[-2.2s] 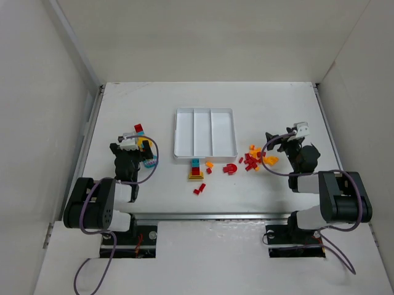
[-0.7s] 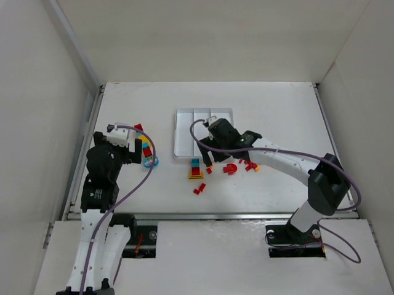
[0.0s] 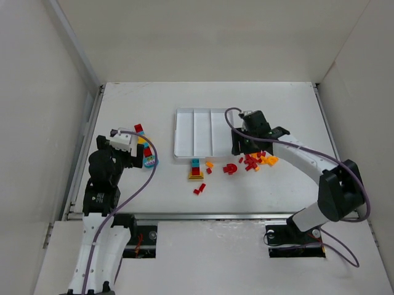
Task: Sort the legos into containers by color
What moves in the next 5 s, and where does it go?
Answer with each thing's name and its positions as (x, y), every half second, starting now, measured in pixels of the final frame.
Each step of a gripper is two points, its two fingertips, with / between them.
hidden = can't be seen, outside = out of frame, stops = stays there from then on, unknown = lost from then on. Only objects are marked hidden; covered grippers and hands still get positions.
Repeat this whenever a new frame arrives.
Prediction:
red arch lego: (231, 168) (232, 169) (232, 169) (231, 170) hidden hidden hidden (223, 132) stops
small red square lego: (225, 170) (225, 173) (225, 178) (225, 179) (225, 179) hidden hidden hidden (227, 179) hidden (219, 144)
robot's left gripper: (115, 141)/(141, 147) (115, 142)/(141, 148) (115, 142)/(141, 148) (116, 143)/(141, 149) (115, 143)/(141, 149) (115, 142)/(140, 148) (115, 142)/(140, 148) (114, 142)/(140, 148) (114, 142)/(140, 149) (112, 142)/(138, 149) (127, 136)/(148, 149)
robot's right gripper: (233, 152)/(245, 150) (227, 162)/(239, 160) (225, 168)/(235, 166) (227, 170)/(235, 168) (230, 165)/(239, 163) (223, 132)/(232, 130) (220, 158)/(235, 151) (223, 186)/(233, 180) (225, 179)/(227, 178) (220, 147)/(222, 146) (214, 137)/(229, 135)

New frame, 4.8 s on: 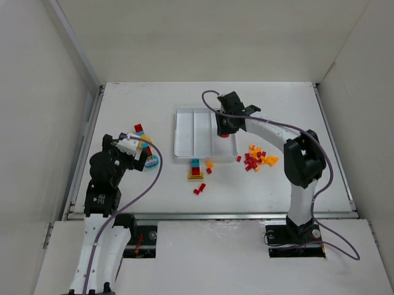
small red lego brick: (196, 192) (196, 192) (196, 192) (174, 180) (145, 172) (145, 171) (145, 171) (145, 171) hidden hidden hidden
red rectangular lego: (202, 187) (202, 187) (202, 187) hidden hidden hidden hidden (226, 148) stops
robot's left gripper: (119, 139)/(143, 149) (125, 138)/(142, 154) (117, 140)/(138, 154) (116, 140)/(138, 154) (116, 142)/(137, 155) (122, 156)/(137, 168) (127, 164)/(138, 172) (133, 165)/(145, 179) (135, 164)/(144, 173) (143, 169)/(146, 171) (138, 169)/(140, 171)
robot's right gripper: (218, 133)/(222, 132) (214, 146)/(227, 141) (199, 192)/(210, 184) (199, 189)/(207, 182) (199, 187)/(204, 183) (205, 176)/(210, 173) (226, 133)/(232, 132) (217, 134)/(231, 131) (218, 133)/(231, 130) (219, 135)/(232, 132) (223, 134)/(237, 130)

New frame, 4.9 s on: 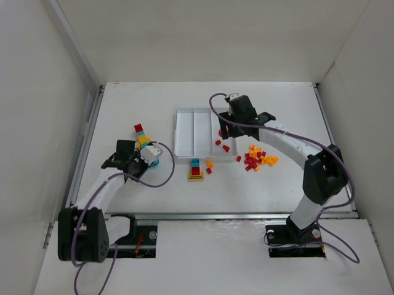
small red lego brick: hidden (147, 141) (149, 137) (151, 134) (150, 136) (158, 136) (207, 126) (228, 124) stops
robot's left gripper: (140, 171)/(142, 173) (144, 139)/(147, 142) (152, 133)/(155, 136) (151, 132)/(154, 135) (150, 133)/(153, 136) (142, 123)/(161, 145) (134, 134)/(154, 150) (126, 137)/(147, 150) (126, 140)/(147, 153) stops
robot's right gripper: (222, 134)/(236, 131) (199, 131)/(209, 124) (165, 128)/(171, 123) (151, 134)/(155, 131) (148, 132)/(149, 132) (152, 135)/(152, 135) (228, 115)/(229, 115) (221, 119)/(232, 118) (253, 139)/(257, 139) (242, 147)/(245, 147) (241, 154)/(243, 154)

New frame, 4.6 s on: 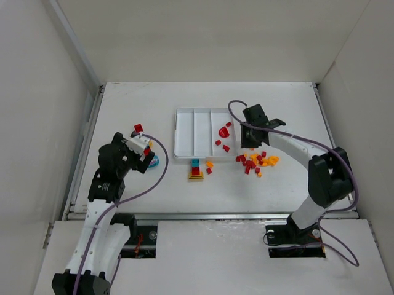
red lego brick: (243, 159) (243, 159) (243, 159) (243, 159) (243, 159) hidden hidden (229, 143) stops
robot's left gripper: (126, 142)/(147, 155) (125, 141)/(147, 154) (125, 142)/(147, 154) (126, 142)/(147, 154) (127, 143)/(148, 155) (125, 142)/(147, 155) (115, 146)/(138, 155) (115, 144)/(138, 153) (116, 139)/(138, 149) stops
robot's right gripper: (242, 146)/(245, 146) (239, 158)/(242, 158) (240, 160)/(245, 160) (242, 159)/(247, 159) (242, 159)/(246, 158) (244, 154)/(247, 154) (229, 133)/(232, 133) (220, 136)/(232, 133) (241, 150)/(244, 150) (238, 157)/(241, 157) (235, 158)/(239, 158)

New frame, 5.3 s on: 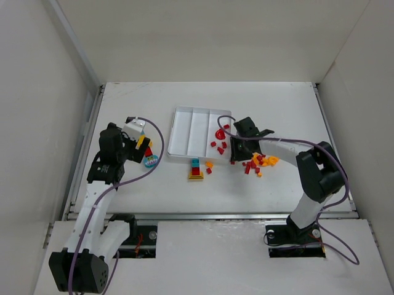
small flat red lego: (233, 162) (231, 162) (238, 157) (238, 157) (238, 157) hidden (212, 119) (212, 119) (212, 119) (211, 118) (210, 115)
robot's left gripper: (117, 137)/(140, 147) (117, 138)/(139, 148) (117, 137)/(140, 148) (118, 138)/(140, 148) (119, 138)/(141, 149) (123, 137)/(145, 146) (131, 123)/(152, 132) (138, 109)/(159, 118) (137, 114)/(157, 123) (134, 115)/(156, 122) (133, 118)/(155, 123)
robot's right gripper: (231, 160)/(236, 160) (231, 160)/(233, 160) (238, 155)/(241, 155) (235, 155)/(241, 155) (236, 155)/(238, 155) (232, 131)/(234, 131) (214, 124)/(224, 123) (229, 118)/(234, 118) (230, 122)/(234, 123) (229, 120)/(229, 120) (228, 114)/(228, 114)

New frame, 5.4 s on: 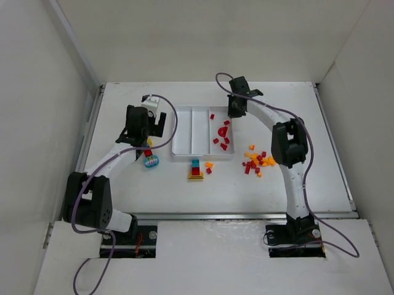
small red lego brick: (209, 171) (209, 171) (209, 171) (209, 171) hidden hidden (223, 125) (221, 122) (218, 120) (216, 117) (216, 117)
robot's left gripper: (137, 119)/(158, 124) (140, 121)/(162, 126) (151, 134)/(173, 137) (151, 136)/(173, 138) (151, 138)/(173, 139) (151, 139)/(173, 140) stops
robot's right gripper: (232, 117)/(232, 117) (230, 114)/(240, 114) (200, 162)/(206, 157) (208, 171)/(213, 167) (209, 174)/(211, 172) (218, 138)/(221, 137) (219, 121)/(228, 120) (238, 124)/(247, 125) (254, 143)/(266, 146) (261, 150)/(267, 152) (265, 153)/(268, 154)

